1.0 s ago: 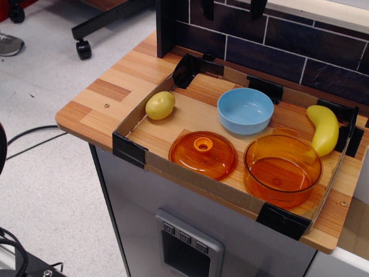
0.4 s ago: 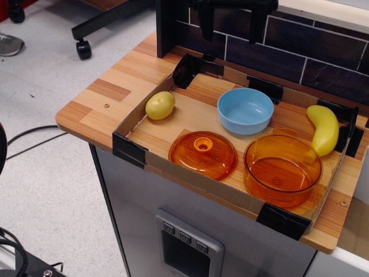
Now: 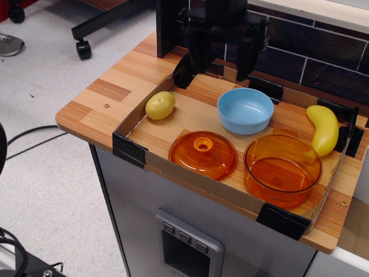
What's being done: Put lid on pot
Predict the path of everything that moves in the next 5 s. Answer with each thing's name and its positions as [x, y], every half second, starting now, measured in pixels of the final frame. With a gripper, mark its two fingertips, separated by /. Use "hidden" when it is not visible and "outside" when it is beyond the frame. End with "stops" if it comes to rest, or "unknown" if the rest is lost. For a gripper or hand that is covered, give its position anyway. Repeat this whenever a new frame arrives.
orange transparent lid: [203, 155] [203, 155] [203, 155] [203, 155] [201, 149] [196, 135] [205, 118] [234, 108] [272, 132] [281, 150] [283, 159]
black robot gripper: [200, 72]/[242, 80] [184, 105]/[223, 117] [186, 126]/[223, 140] [192, 140]/[228, 155] [189, 138]/[223, 152] [186, 121]/[213, 131] [195, 104]/[219, 111] [223, 93]/[250, 100] [259, 119]/[287, 126] [271, 139]/[297, 146] [270, 149]/[299, 158]

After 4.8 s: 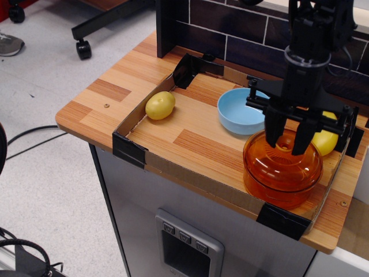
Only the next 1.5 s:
black robot gripper: [271, 147]/[298, 155] [268, 151]/[301, 162] [251, 132]/[300, 147] [209, 66]/[261, 73]

